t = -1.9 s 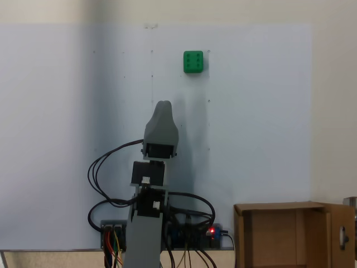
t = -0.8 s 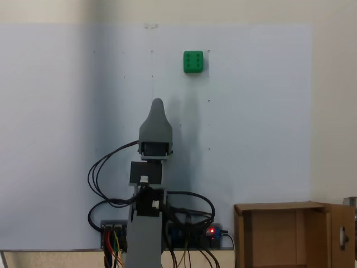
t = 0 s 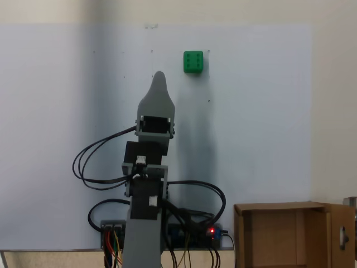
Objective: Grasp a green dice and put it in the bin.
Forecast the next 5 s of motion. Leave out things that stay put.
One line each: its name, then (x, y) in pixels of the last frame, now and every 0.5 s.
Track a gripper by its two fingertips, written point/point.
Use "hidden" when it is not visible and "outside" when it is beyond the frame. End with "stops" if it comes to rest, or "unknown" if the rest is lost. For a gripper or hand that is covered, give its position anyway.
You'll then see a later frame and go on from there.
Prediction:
grey robot gripper: (160, 73)/(159, 76) (178, 90)/(175, 99) (183, 74)/(181, 97) (180, 61)/(180, 94) (189, 57)/(187, 89) (200, 35)/(197, 69) (197, 34)/(195, 68) (193, 31)/(192, 66) (191, 32)/(190, 66) (193, 35)/(191, 69) (198, 35)/(195, 69)

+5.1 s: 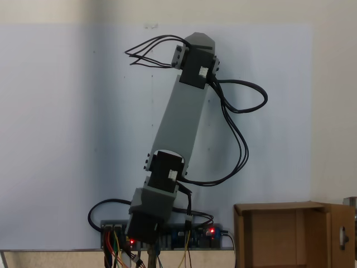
grey robot gripper: (199, 35)/(196, 69) (196, 35)/(194, 70) (195, 35)/(193, 70) (194, 45)/(192, 70) (214, 63)/(209, 81) (247, 81)/(238, 97) (280, 99)/(266, 114) (308, 200)/(290, 204) (308, 245)/(289, 243) (305, 243)/(279, 240) (308, 243)/(278, 240)

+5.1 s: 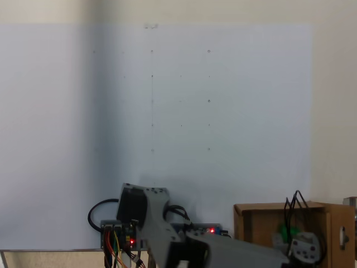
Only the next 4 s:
grey robot gripper: (308, 243)/(278, 240) (337, 188)/(315, 194) (243, 72)/(237, 79) (172, 39)/(171, 45) (150, 53)/(150, 57) (149, 62)/(149, 65) (151, 74)/(151, 76) (156, 87)/(156, 89) (155, 96)/(155, 98)

